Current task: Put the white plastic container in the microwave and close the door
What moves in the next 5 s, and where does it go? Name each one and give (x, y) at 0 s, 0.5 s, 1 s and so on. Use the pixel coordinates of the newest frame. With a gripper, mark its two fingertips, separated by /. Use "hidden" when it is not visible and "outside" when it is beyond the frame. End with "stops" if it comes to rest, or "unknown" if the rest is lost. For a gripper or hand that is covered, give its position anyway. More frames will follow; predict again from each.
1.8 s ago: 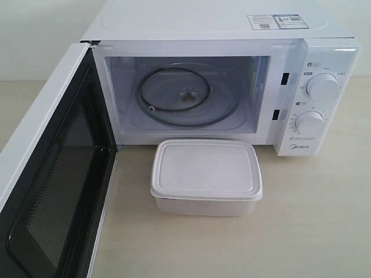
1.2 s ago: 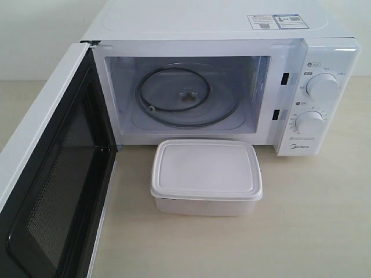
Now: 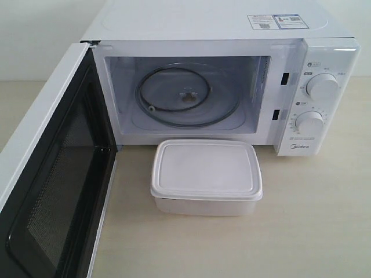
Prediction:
robot's right gripper: outside outside outside outside outside outside outside (313, 141)/(313, 141) (274, 181)/(274, 181) (278, 181)/(278, 181) (265, 169)/(266, 169)

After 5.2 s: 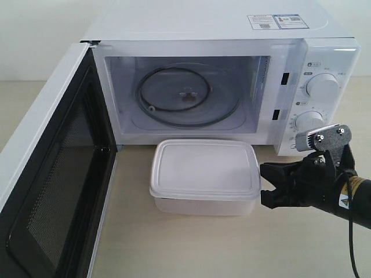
white plastic container: (205, 177) (204, 177) (174, 185) (166, 187) (163, 189) (152, 205) (149, 209) stops
robot's right gripper: (262, 169)/(262, 169) (264, 176)/(264, 176) (203, 236)/(204, 236) (242, 190)/(242, 190) (218, 170)/(219, 170) (195, 204)/(195, 204) (219, 176)/(219, 176) (205, 202)/(205, 202) (218, 186)/(219, 186) (191, 190)/(202, 193) (189, 192)/(200, 196)

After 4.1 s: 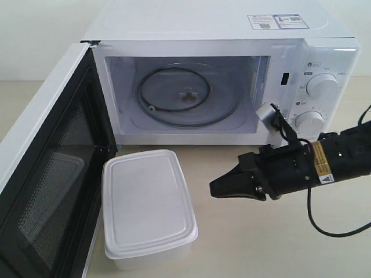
white plastic container: (149, 209) (149, 209) (149, 209) (149, 209) (149, 208) (151, 203) (165, 191) (172, 151) (204, 119) (195, 106) (185, 92)
robot's right gripper: (210, 189)/(212, 190) (191, 186)/(202, 189) (185, 198)/(197, 201) (177, 205)/(189, 209) (178, 205)/(189, 208) (184, 194)/(188, 194) (199, 193)/(203, 194) (201, 166)/(205, 169) (231, 136)/(233, 140) (214, 129)/(216, 134) (197, 94)/(199, 99)

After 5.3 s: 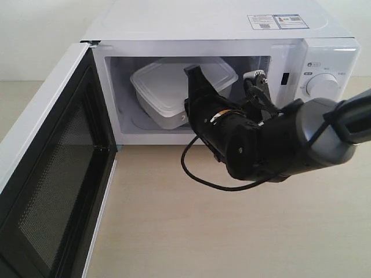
white plastic container: (183, 91) (189, 90) (198, 86) (197, 87) (197, 87) (198, 90) (199, 93) (199, 94) (199, 93) (197, 90) (197, 90)
robot's right gripper: (189, 100)/(191, 105) (191, 100)/(192, 104) (198, 95)/(199, 99) (198, 94)/(199, 99) (197, 93)/(200, 101) (196, 83)/(204, 110) (184, 122)/(187, 125) (183, 127)/(183, 127) (181, 115)/(182, 115) (184, 115)/(184, 115) (166, 140)/(166, 140)

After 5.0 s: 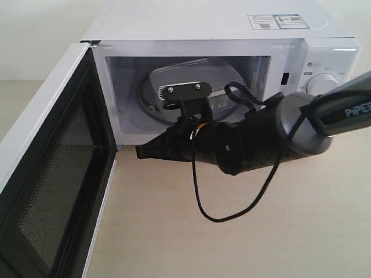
microwave door: (53, 170) (53, 170) (53, 170) (52, 170) (51, 169) (50, 169) (50, 169) (50, 169) (61, 176) (129, 177) (180, 159)
robot's left gripper: outside outside outside outside outside outside outside outside (17, 147)/(19, 147) (83, 149)/(85, 150) (130, 119)/(132, 119)
robot's right gripper: (166, 140)/(166, 140) (213, 149)/(213, 149) (240, 121)/(240, 121) (241, 123)/(241, 123) (250, 99)/(250, 98) outside outside outside outside outside outside

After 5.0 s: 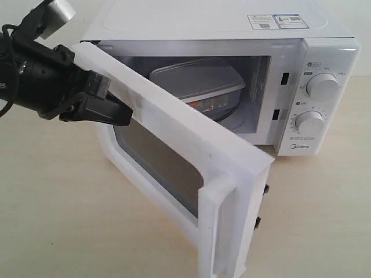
microwave door: (180, 159) (193, 138) (198, 115) (195, 106) (195, 106) (195, 106) (195, 106) (194, 105) (193, 104) (191, 100) (190, 100)
robot's left gripper: (130, 119)/(132, 119) (141, 102)/(143, 102) (145, 91)/(147, 91) (143, 88)/(145, 88) (141, 83)/(143, 83) (141, 82)/(143, 82) (90, 93)/(92, 93) outside outside outside outside
robot's right gripper: outside outside outside (301, 126)/(301, 126) (277, 90)/(277, 90) (249, 86)/(249, 86) (272, 68)/(273, 68) (275, 67)/(275, 67) (273, 67)/(273, 67) (272, 59)/(272, 59) (277, 83)/(277, 83)

